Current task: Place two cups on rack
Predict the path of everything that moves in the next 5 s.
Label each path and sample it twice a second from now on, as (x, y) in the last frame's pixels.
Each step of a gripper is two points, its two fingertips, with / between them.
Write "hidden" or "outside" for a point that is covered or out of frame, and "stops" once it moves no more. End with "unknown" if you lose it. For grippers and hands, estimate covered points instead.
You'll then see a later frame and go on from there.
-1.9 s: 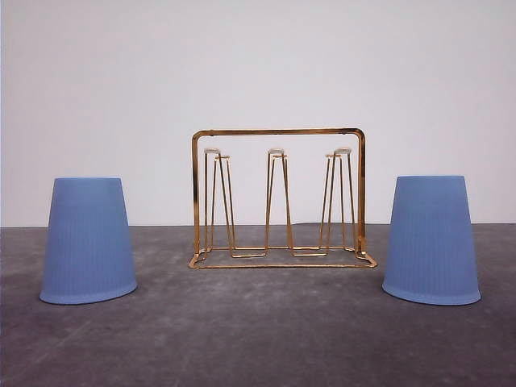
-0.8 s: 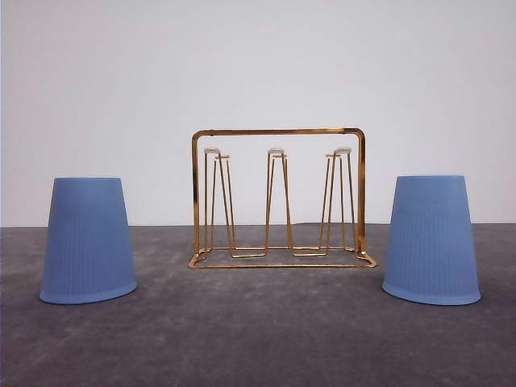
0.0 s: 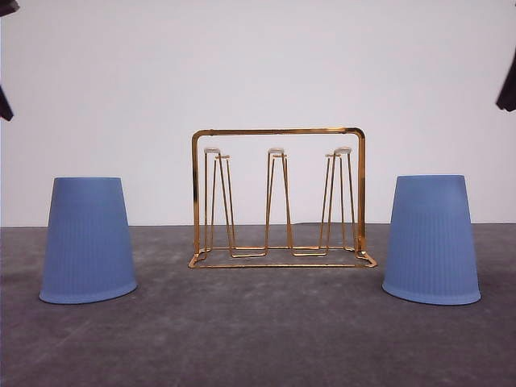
blue ribbed cup: (89, 241) (89, 241) (89, 241) (120, 172) (170, 91) (197, 93) (204, 148) (210, 191) stops
blue ribbed cup: (431, 241) (431, 241) (431, 241) (431, 241) (431, 241) (431, 241) (431, 241) (431, 241) (431, 241) (408, 139) (381, 96)
robot's left gripper: outside/(16, 121) (33, 138)/(82, 114) (92, 219)/(140, 206) (106, 214)/(137, 207) (170, 24)/(196, 8) (204, 148)/(235, 137) (201, 176)/(241, 164) (149, 73)/(189, 57) (43, 99)/(90, 88) (19, 121)/(70, 110) (22, 120)/(72, 108)
robot's right gripper: (484, 103)/(502, 108) (459, 99)/outside (452, 98)/(510, 121) (455, 100)/(512, 124) (455, 100)/(512, 124) (455, 100)/(512, 124) (449, 97)/(505, 122) (394, 146)/(445, 166) (383, 219)/(428, 234) (382, 160)/(404, 168) (353, 52)/(372, 61)

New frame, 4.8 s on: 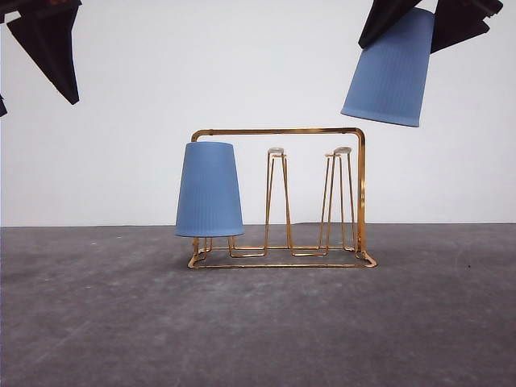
blue ribbed cup: (391, 68) (366, 139) (350, 183) (348, 188) stops
robot's left gripper: (21, 120)/(71, 109) (27, 116)/(76, 105) (26, 115)/(75, 103) outside/(46, 107) outside/(44, 106) (17, 112)/(18, 112) (16, 111)/(18, 111) outside outside outside outside
robot's right gripper: (362, 49)/(382, 58) (336, 108)/(355, 114) (315, 159)/(354, 170) (397, 69)/(442, 79) (484, 71)/outside outside (508, 69)/(510, 70) (502, 58)/(503, 58) (502, 58)/(503, 58) (498, 52)/(500, 52) (498, 50)/(499, 50)

